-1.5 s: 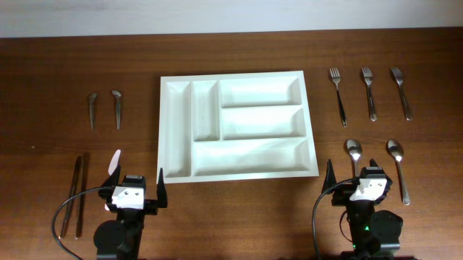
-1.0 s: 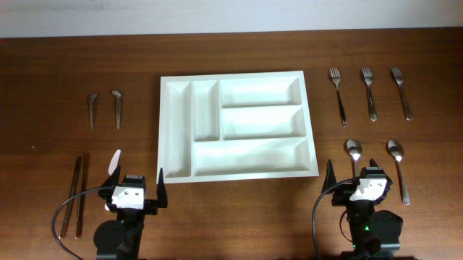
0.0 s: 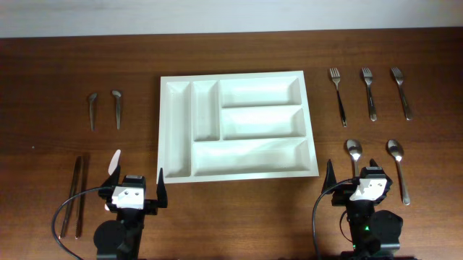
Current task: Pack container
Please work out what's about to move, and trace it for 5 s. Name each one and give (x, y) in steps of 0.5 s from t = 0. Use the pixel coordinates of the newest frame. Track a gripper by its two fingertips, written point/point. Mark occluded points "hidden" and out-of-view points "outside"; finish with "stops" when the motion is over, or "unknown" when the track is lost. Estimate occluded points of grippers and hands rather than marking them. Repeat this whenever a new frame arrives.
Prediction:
robot's right gripper: (330, 161)/(369, 160) (330, 161)/(369, 160) (329, 159)/(368, 157) (344, 120)/(388, 119) (357, 91)/(402, 87) (348, 88)/(384, 86) (331, 75)/(363, 73) (325, 91)/(355, 89) (333, 77)/(366, 77) (327, 88)/(357, 89) (326, 87)/(355, 85)

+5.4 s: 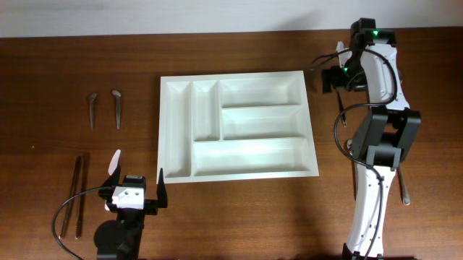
robot's right gripper: (324, 92)/(352, 90) (323, 90)/(351, 88) (323, 88)/(351, 85) (322, 89)/(351, 87) (322, 88)/(350, 85) (322, 88)/(350, 86) (327, 84)/(345, 82) (331, 83)/(340, 82) (333, 85)/(337, 84) (335, 85)/(335, 85) (337, 76)/(337, 76)

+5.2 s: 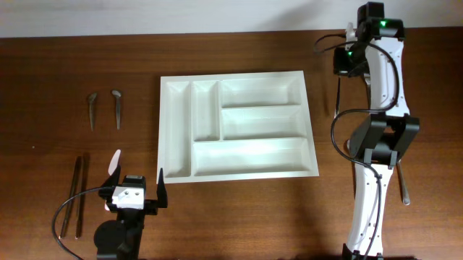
slim metal fork: (339, 89) (328, 76) (293, 72) (269, 89) (262, 105) stops
robot's right gripper: (340, 72)/(340, 72) (334, 56)/(334, 56) (303, 57)/(303, 57) (275, 76)/(275, 76) (268, 69)/(270, 74) (299, 55)/(325, 74) (359, 59)/(393, 62) (354, 75)/(385, 73) (356, 85)/(387, 83) (361, 91)/(391, 89) (357, 98)/(387, 96)

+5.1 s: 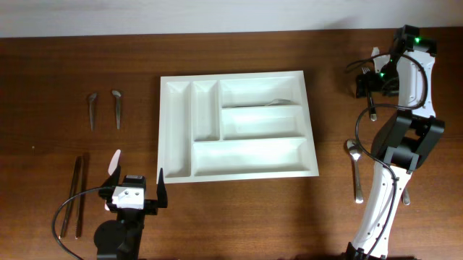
metal fork: (370, 93) (370, 93) (370, 93) (370, 93) (362, 83) (342, 63) (307, 56) (286, 65) (265, 74) (268, 85) (264, 91)
robot's right gripper: (357, 95)/(387, 94) (356, 97)/(384, 96) (364, 94)/(373, 94) (369, 93)/(369, 93) (360, 86)/(361, 86) (344, 55)/(344, 55) (307, 53)/(307, 53) (274, 66)/(274, 66) (270, 73)/(270, 73) (272, 88)/(272, 88) (266, 87)/(266, 89)

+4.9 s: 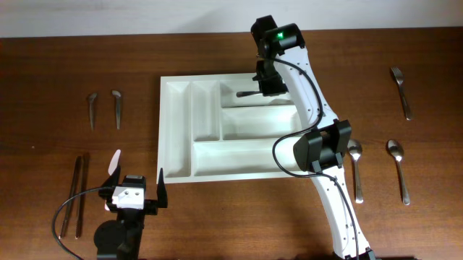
metal fork: (264, 92) (263, 90) (254, 96) stops
robot's right gripper: (267, 90)/(267, 91) (265, 87)/(266, 89) (257, 84)/(260, 91) (270, 50)/(288, 75) (338, 47)/(374, 45) (410, 50)/(449, 50) (399, 82)/(434, 82) (399, 85)/(433, 81) (396, 87)/(428, 82) (391, 92)/(422, 89) (390, 97)/(420, 95)

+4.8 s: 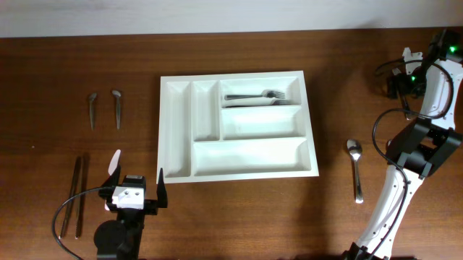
metal fork: (402, 92) (402, 92) (402, 92) (401, 93) (401, 94) (389, 87) (369, 75) (349, 62) (319, 71) (289, 79) (265, 88)
robot's right gripper: (389, 95)/(420, 92) (391, 98)/(421, 97) (390, 97)/(415, 97) (398, 96)/(404, 96) (401, 96)/(401, 96) (399, 96)/(399, 96) (386, 62)/(386, 62) (344, 60)/(344, 60) (289, 64)/(289, 64) (258, 74)/(258, 74) (263, 87)/(263, 88)

